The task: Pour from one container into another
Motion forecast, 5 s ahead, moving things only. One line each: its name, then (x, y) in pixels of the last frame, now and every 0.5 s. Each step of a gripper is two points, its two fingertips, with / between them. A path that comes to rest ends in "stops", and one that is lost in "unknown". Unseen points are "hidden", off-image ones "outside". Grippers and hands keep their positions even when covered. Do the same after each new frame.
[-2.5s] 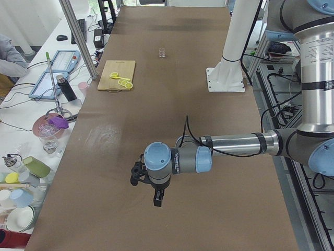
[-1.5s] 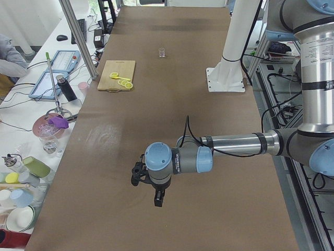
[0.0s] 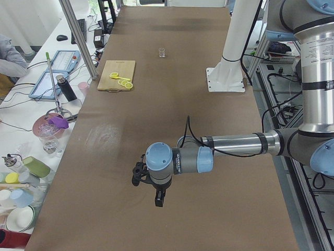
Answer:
robot's right gripper: (164, 4)/outside (164, 4)/outside (164, 4)/outside (164, 4)/outside (164, 4)/outside (164, 4)/outside (164, 4)/outside (161, 4)/outside (154, 6)/(153, 3) (151, 15)/(147, 12) (150, 20)/(146, 17)

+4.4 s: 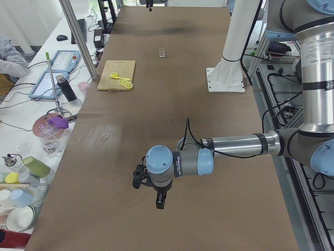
robot's left gripper: (162, 204)/(166, 183) (162, 204)/(166, 183) (162, 204)/(166, 183) (162, 204)/(166, 183) (163, 204)/(166, 184) (163, 206)/(166, 185) (163, 206)/(166, 185) (157, 195)/(162, 175) (135, 174)/(147, 158) (127, 181)/(141, 167) (131, 176)/(143, 161)
robot's right gripper: (151, 13)/(148, 10) (150, 19)/(146, 17) (152, 23)/(145, 21) (155, 29)/(148, 28) (157, 32)/(148, 30) (159, 34)/(150, 32) (162, 38)/(152, 38) (164, 45)/(154, 44) (165, 50)/(155, 50) (166, 52)/(156, 52) (167, 54)/(157, 53)

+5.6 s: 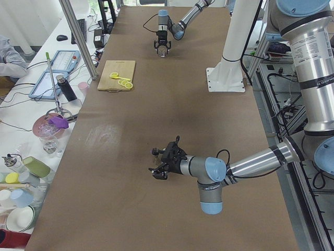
small clear glass cup: (162, 53) (162, 53) (161, 51) (156, 44) (153, 40) (152, 37) (151, 35) (152, 33) (153, 31) stops
robot's left gripper: (150, 169)/(159, 153) (162, 167)/(170, 152) (164, 165)/(171, 150) (166, 162)/(172, 148) (171, 162)/(176, 147) (173, 165)/(177, 149) (173, 171)/(175, 156) (171, 175)/(173, 160) (169, 175)/(170, 160) (167, 173)/(167, 158) (162, 166)/(161, 152)
robot's right gripper: (167, 55)/(158, 55) (165, 56)/(160, 56) (164, 54)/(158, 54) (159, 49)/(154, 48) (155, 44)/(150, 43) (154, 42)/(148, 41) (154, 37)/(148, 36) (156, 34)/(150, 34) stops

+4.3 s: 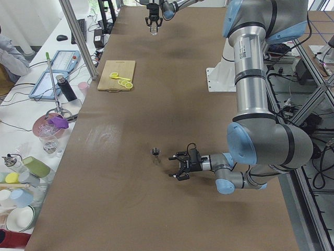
steel jigger: (156, 156) (156, 156) (156, 156) (156, 156) (156, 155) (155, 148) (154, 125) (153, 103) (151, 83) (147, 73) (143, 63)
robot's left gripper: (168, 174)/(168, 159) (165, 169)/(164, 154) (159, 166)/(158, 152) (155, 166)/(153, 154) (151, 162)/(151, 158) (151, 158)/(150, 155) (149, 137)/(149, 134) (149, 107)/(149, 104) (146, 84)/(147, 82) (133, 74)/(134, 72) (131, 64)/(133, 63)

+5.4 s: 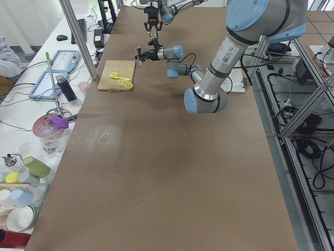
small clear glass cup: (153, 33) (149, 32) (145, 30) (141, 30) (140, 32) (138, 35) (138, 36) (139, 37) stops
robot's right gripper: (157, 38)/(151, 38) (153, 35)/(147, 36) (148, 33)/(142, 33) (144, 33)/(138, 33) (142, 37)/(136, 38) (142, 39)/(135, 39) (142, 40)/(136, 40) (143, 39)/(137, 40) stops

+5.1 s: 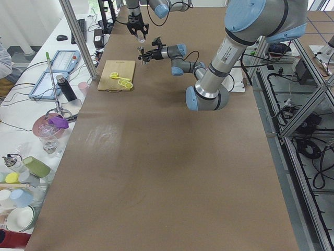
small clear glass cup: (141, 38) (140, 39) (141, 39) (141, 39) (141, 40) (141, 40) (140, 40) (140, 40) (139, 39) (137, 34) (135, 29)
steel jigger: (142, 55) (142, 56) (142, 56) (142, 56) (142, 56) (143, 56) (143, 55) (143, 55) (141, 57) (134, 63) (127, 69)
robot's left gripper: (139, 59)/(140, 57) (139, 59)/(140, 58) (139, 59)/(140, 58) (139, 59)/(139, 58) (138, 60)/(139, 58) (138, 60)/(139, 58) (140, 58)/(141, 56) (140, 58)/(141, 56) (140, 59)/(141, 57) (137, 61)/(138, 60) (124, 68)/(125, 67)
robot's right gripper: (145, 40)/(139, 40) (144, 41)/(138, 42) (146, 41)/(140, 42) (146, 41)/(140, 42) (145, 40)/(139, 42) (145, 40)/(139, 42) (145, 40)/(138, 42) (145, 40)/(138, 42) (143, 41)/(137, 42) (139, 34)/(133, 35) (138, 31)/(131, 32)

